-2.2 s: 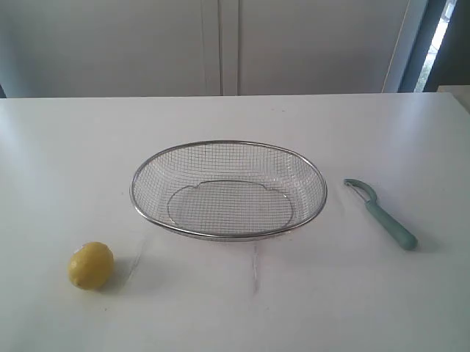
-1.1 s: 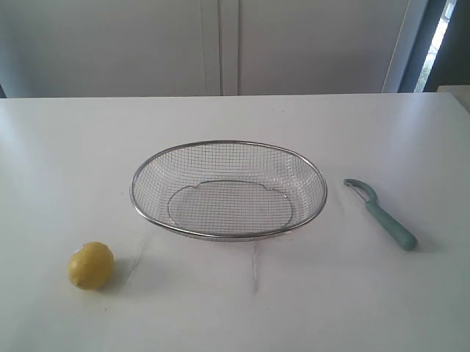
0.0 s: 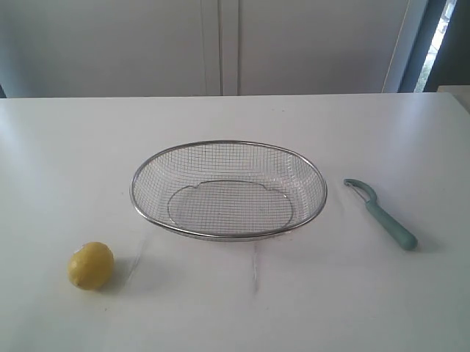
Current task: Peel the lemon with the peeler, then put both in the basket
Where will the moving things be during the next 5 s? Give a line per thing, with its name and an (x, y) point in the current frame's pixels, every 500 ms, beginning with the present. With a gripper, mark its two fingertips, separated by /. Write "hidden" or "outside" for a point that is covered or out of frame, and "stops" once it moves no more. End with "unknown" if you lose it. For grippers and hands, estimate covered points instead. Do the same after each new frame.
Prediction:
robot's right gripper: outside outside outside outside (446, 187)/(446, 187) (411, 203)/(411, 203) (402, 202)/(403, 202) (385, 213)/(406, 200) (380, 216)/(400, 203) (375, 228)/(395, 215) (376, 228)/(395, 215)

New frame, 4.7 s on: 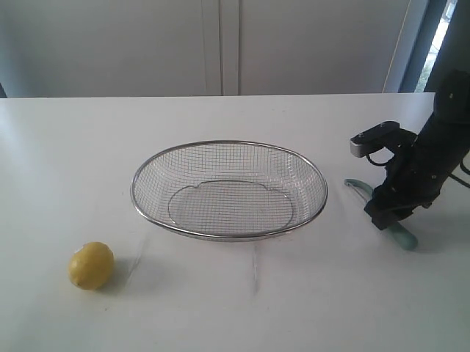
teal peeler: (382, 214) (382, 214) (381, 214) (381, 215) (381, 203) (342, 180) (272, 184) (250, 190) (251, 171) stops
robot's right gripper: (376, 228)/(395, 215) (376, 228)/(395, 215) (375, 235)/(394, 223) (381, 242)/(395, 232) (389, 236)/(401, 229) (337, 195)/(352, 197) (270, 196)/(280, 197) (249, 216)/(258, 213) (250, 195)/(260, 191) stops

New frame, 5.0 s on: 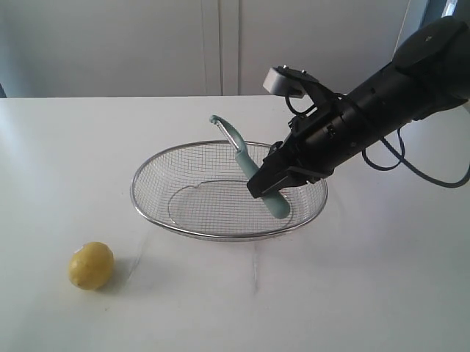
robot's left gripper: outside outside outside outside outside (40, 240)/(84, 231) (64, 243)/(116, 241) (71, 254)/(122, 252) (73, 266)/(123, 265) stops

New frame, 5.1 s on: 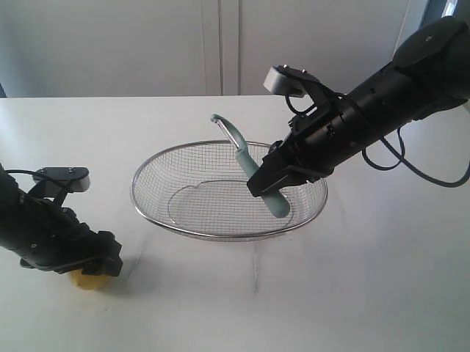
yellow lemon: (91, 265) (91, 265) (91, 265) (103, 224) (131, 147) (146, 155) (149, 157) (151, 159) stops
teal peeler: (251, 167) (251, 167) (251, 167) (251, 167) (251, 166) (246, 167) (223, 184) (197, 207) (186, 217) (185, 219) (200, 193)
robot's left gripper: (73, 269)/(124, 268) (73, 271)/(123, 270) (78, 272)/(119, 271) (88, 237)/(122, 250) (130, 139)/(147, 176) (155, 145)/(165, 187) (157, 147)/(166, 189) (150, 145)/(168, 178) (154, 159)/(172, 188) stops
robot's right gripper: (250, 191)/(261, 188) (250, 191)/(261, 188) (250, 191)/(261, 188) (250, 191)/(261, 188) (250, 191)/(261, 187) (241, 182)/(253, 182) (212, 213)/(224, 214) (184, 234)/(197, 238) (179, 237)/(192, 242) (179, 237)/(192, 242) (190, 215)/(203, 222)

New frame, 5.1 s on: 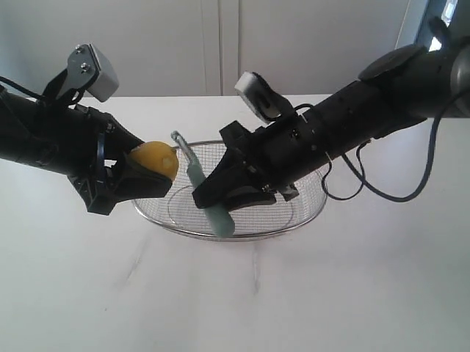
yellow lemon: (153, 162) (153, 163) (154, 164) (155, 167) (155, 171) (156, 176) (157, 179) (153, 156) (150, 144) stops
teal peeler: (203, 186) (234, 168) (214, 210) (187, 232) (186, 230) (185, 228) (203, 199) (231, 164) (225, 168) (202, 189) (181, 208)
robot's left gripper: (154, 159)/(172, 188) (155, 161)/(172, 190) (155, 161)/(172, 190) (155, 161)/(172, 191) (155, 161)/(173, 191) (156, 174)/(173, 201) (157, 177)/(174, 205) (158, 165)/(174, 195) (150, 130)/(165, 166) (150, 130)/(165, 166) (152, 137)/(167, 172)
robot's right gripper: (195, 202)/(207, 209) (227, 171)/(239, 178) (206, 233)/(218, 241) (174, 239)/(186, 249) (181, 227)/(193, 237) (173, 238)/(185, 248) (190, 217)/(201, 229) (225, 158)/(235, 170) (228, 177)/(239, 186) (179, 235)/(192, 243) (172, 223)/(185, 232)

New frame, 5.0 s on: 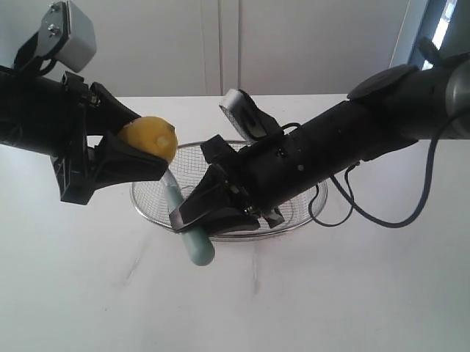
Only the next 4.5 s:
teal peeler: (181, 209) (184, 197) (197, 176) (264, 142) (201, 224) (187, 210) (185, 202) (190, 197) (194, 193) (200, 186)
robot's right gripper: (172, 224)/(185, 233) (171, 214)/(184, 223) (186, 191)/(198, 201) (254, 159)/(266, 167) (194, 239)/(208, 248) (176, 223)/(189, 233) (174, 213)/(187, 224) (177, 210)/(191, 219) (184, 203)/(198, 213) (193, 194)/(205, 204)

